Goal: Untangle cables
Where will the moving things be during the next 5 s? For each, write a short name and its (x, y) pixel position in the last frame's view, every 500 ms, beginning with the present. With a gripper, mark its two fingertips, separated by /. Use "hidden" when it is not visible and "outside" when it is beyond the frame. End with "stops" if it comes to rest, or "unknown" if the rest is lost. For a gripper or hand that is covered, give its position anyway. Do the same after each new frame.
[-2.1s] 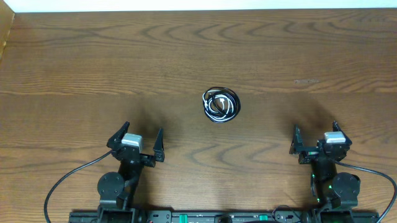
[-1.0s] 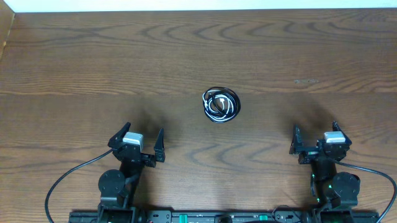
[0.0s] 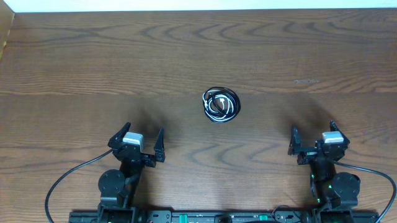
white cable: (220, 106) (220, 106) (220, 106) (220, 106) (220, 106) (220, 106) (220, 106) (214, 103) (205, 106) (205, 105) (208, 108)
black cable with silver plug: (221, 104) (221, 104) (221, 104) (221, 104) (221, 104) (221, 104) (221, 104) (220, 95) (218, 78) (210, 68) (201, 64)
black cable: (223, 105) (223, 105) (223, 105) (223, 105) (223, 105) (223, 105) (223, 105) (220, 98) (219, 85) stops
robot's left gripper: (131, 123)/(162, 130) (131, 124)/(162, 130) (133, 114)/(165, 122) (147, 86)/(177, 96) (195, 93)/(217, 104) (198, 82)/(214, 92) (212, 87)/(220, 99) (206, 75)/(206, 76) (208, 71)/(209, 72) (190, 50)/(191, 50) (176, 49)/(177, 50)
robot's right gripper: (293, 126)/(328, 122) (286, 128)/(320, 121) (282, 124)/(316, 111) (273, 102)/(303, 89) (261, 97)/(282, 88) (261, 97)/(282, 88) (261, 97)/(283, 88) (261, 86)/(281, 81) (245, 77)/(263, 75) (240, 75)/(256, 75) (223, 73)/(234, 75)

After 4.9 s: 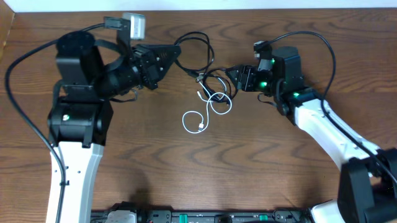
white cable: (208, 108) (207, 109) (208, 103) (237, 99) (248, 98) (247, 99) (247, 99) (241, 97) (230, 93) (202, 89) (198, 92)
black cable with silver plug: (201, 64) (201, 66) (200, 69) (198, 117) (196, 136) stops
black cable: (220, 86) (219, 86) (217, 87) (250, 93) (263, 96) (262, 96) (262, 96) (256, 97) (246, 100) (237, 103) (228, 92)
robot's left gripper: (177, 48)/(178, 48) (178, 51)/(179, 51) (177, 53)/(178, 53) (177, 68)/(184, 70) (193, 82)/(204, 84) (220, 88)/(230, 101) (237, 86)/(241, 102) (238, 93)/(238, 94) (203, 75)/(203, 76) (176, 77)/(177, 78) (175, 82)/(176, 82)
robot's right gripper: (226, 71)/(238, 72) (215, 85)/(223, 86) (223, 89)/(223, 89) (264, 72)/(264, 72) (262, 74)/(262, 74) (262, 73)/(262, 73) (262, 73)/(262, 73) (262, 73)/(262, 73) (265, 81)/(265, 81) (285, 84)/(288, 84) (249, 80)/(268, 76)

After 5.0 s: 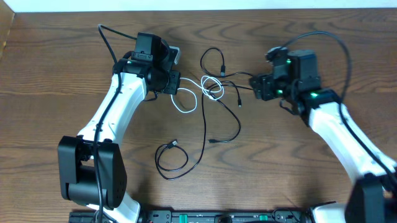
white cable: (198, 92) (198, 92) (198, 92) (203, 88) (214, 83) (218, 81) (218, 81) stops
black cable: (228, 92) (227, 92) (226, 92) (233, 87) (261, 71) (308, 66) (344, 72) (364, 80) (383, 89) stops
robot's left gripper: (175, 82)/(176, 82) (175, 83)/(176, 83) (175, 83)/(176, 83) (167, 81)/(185, 84) (164, 81)/(187, 84) (166, 81)/(189, 84) (166, 81)/(189, 84) (166, 81)/(189, 84) (166, 80)/(189, 83) (145, 71)/(170, 73) (137, 75)/(162, 75)
robot's right gripper: (249, 80)/(268, 76) (232, 90)/(247, 79) (226, 93)/(239, 80) (237, 65)/(237, 65) (274, 22)/(274, 22) (330, 8)/(330, 8) outside outside outside (276, 28)/(302, 25) (212, 74)/(229, 66)

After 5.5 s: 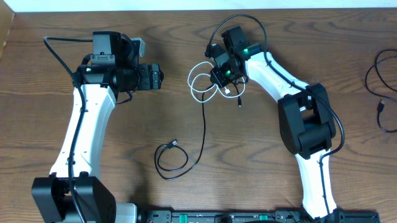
white cable: (214, 84) (240, 38) (342, 26) (356, 53) (363, 51) stops
black cable with silver plug: (194, 136) (194, 136) (194, 136) (194, 136) (194, 136) (194, 136) (194, 136) (194, 136) (206, 134) (226, 115) (230, 109)
robot's left gripper: (137, 75)/(162, 75) (137, 76)/(162, 75) (137, 75)/(162, 74) (137, 75)/(162, 74) (132, 76)/(157, 72) (124, 80)/(149, 73) (124, 82)/(149, 75) stops
robot's right gripper: (213, 79)/(214, 79) (251, 28)/(251, 28) outside (378, 13)/outside (287, 41)/(310, 48) (214, 93)/(230, 87) (199, 128)/(212, 120) (204, 128)/(213, 121) (218, 118)/(218, 118) (242, 68)/(242, 68) (236, 102)/(254, 100)

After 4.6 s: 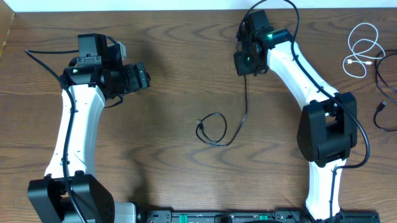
black cable with silver plug: (230, 109) (230, 109) (230, 109) (231, 108) (256, 110) (313, 118) (371, 127) (370, 149) stops
robot's right gripper: (241, 70)/(245, 69) (235, 104)/(253, 102) (240, 90)/(243, 89) (242, 90)/(242, 90) (289, 67)/(289, 67) outside outside (311, 40)/(339, 48) (264, 63)/(296, 58) (278, 98)/(313, 91) (282, 86)/(319, 72)

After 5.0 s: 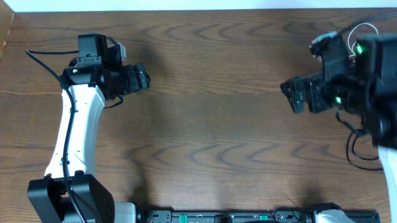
robot's left gripper: (124, 84)/(149, 77) (124, 84)/(149, 77) (124, 84)/(149, 77) (124, 84)/(149, 77) (124, 84)/(149, 77) (121, 83)/(146, 76) (108, 89)/(138, 88) (113, 127)/(141, 124) (108, 127)/(137, 124) stops
robot's right gripper: (282, 86)/(319, 72) (280, 112)/(316, 95) (279, 127)/(315, 115) (278, 132)/(311, 120) stops

